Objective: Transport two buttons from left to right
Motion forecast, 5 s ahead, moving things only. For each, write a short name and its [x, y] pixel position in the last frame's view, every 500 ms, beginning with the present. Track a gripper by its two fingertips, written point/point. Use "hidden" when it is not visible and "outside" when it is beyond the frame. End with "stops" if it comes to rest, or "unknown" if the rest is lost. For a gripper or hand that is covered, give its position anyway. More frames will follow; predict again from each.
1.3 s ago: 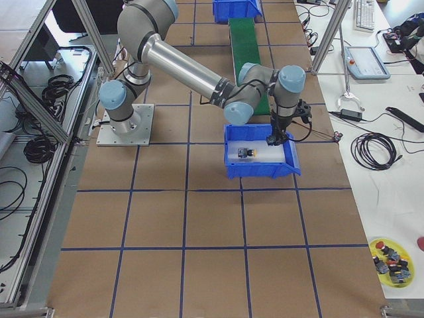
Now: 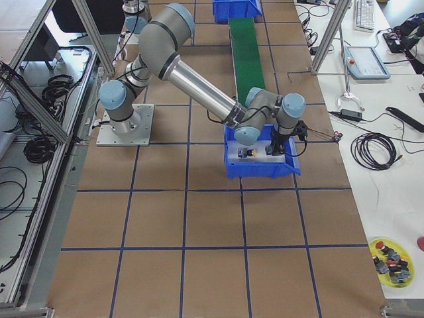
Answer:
robot's right gripper: [272, 147]/[274, 155] [272, 145]/[275, 156] [274, 139]/[278, 156] [278, 122]/[283, 139] [265, 72]/[269, 88] [239, 29]/[242, 42] [223, 30]/[225, 43] [215, 35]/[217, 48] stops

